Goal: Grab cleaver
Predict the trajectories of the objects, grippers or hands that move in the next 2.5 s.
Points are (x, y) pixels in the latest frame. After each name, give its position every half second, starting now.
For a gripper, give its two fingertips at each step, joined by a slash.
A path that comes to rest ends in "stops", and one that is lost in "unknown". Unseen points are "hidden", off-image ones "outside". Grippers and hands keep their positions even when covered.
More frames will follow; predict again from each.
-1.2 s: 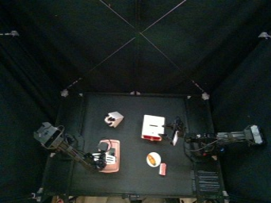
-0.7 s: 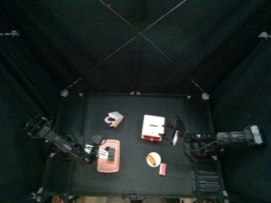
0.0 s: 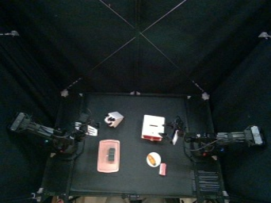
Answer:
robot's left gripper: (93, 121)/(102, 124) (98, 115)/(106, 119) (99, 114)/(107, 119) (100, 114)/(108, 118) stops

